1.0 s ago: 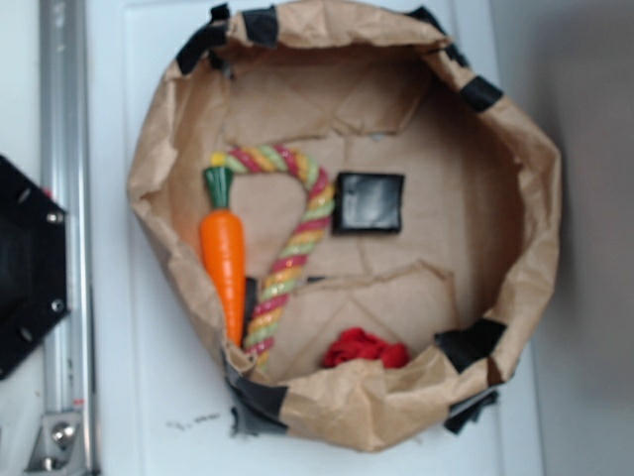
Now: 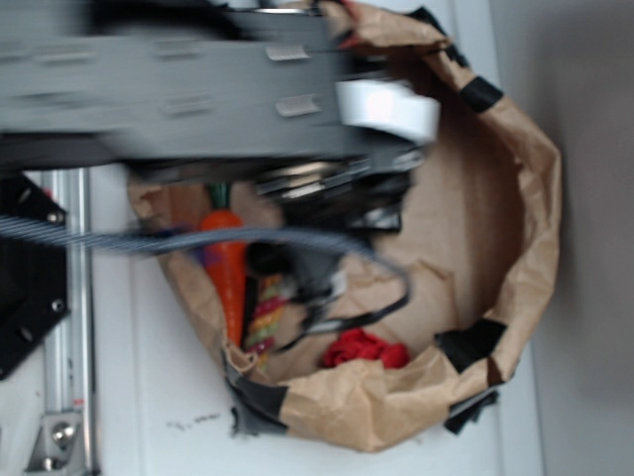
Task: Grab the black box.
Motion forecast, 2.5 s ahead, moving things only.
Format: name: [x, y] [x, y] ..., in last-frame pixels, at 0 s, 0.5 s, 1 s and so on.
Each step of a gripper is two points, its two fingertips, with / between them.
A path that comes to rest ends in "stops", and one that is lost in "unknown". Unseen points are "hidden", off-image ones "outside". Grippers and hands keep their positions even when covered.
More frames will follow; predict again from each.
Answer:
black box: [369, 203] [369, 203] [369, 203] [356, 204] [343, 205] [329, 206]
robot gripper: [289, 206]/[388, 203] [324, 201]/[405, 201] [338, 202]/[399, 204] [322, 204]/[388, 205] [306, 205]/[377, 206] [290, 206]/[366, 206]

